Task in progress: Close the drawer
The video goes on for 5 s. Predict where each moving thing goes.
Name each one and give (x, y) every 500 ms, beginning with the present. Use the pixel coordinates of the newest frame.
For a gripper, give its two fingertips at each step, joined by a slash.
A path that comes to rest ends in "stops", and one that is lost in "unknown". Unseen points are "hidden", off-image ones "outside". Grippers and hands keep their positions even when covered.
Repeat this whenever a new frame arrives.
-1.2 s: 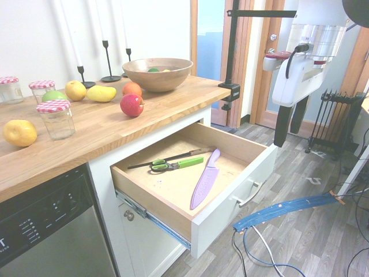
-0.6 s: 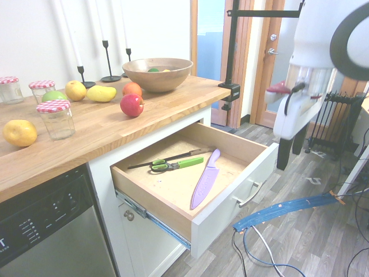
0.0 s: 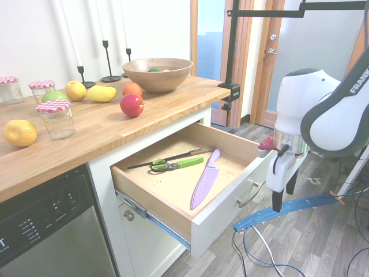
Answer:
white wooden drawer: (196, 179) (196, 179) (196, 179) (196, 179) (196, 179) (183, 173) (167, 166) (153, 159) (146, 155) (141, 152) (139, 151)
robot gripper: (276, 211)/(289, 194) (269, 226)/(282, 208) (267, 225)/(278, 211) (265, 219)/(272, 211) (258, 210)/(262, 207) (238, 199)/(241, 197) (214, 188)/(217, 186) (195, 173)/(197, 171) (184, 167)/(187, 166) (177, 163)/(179, 162) (174, 160)/(176, 159)

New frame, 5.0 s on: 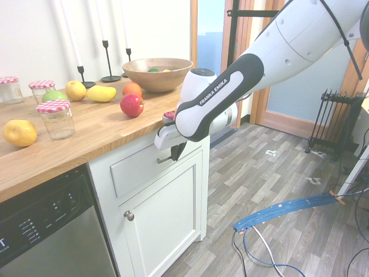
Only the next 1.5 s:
robot gripper: (174, 160)/(176, 159) (189, 174)/(191, 173) (226, 168)/(229, 167) (258, 163)/(263, 160)

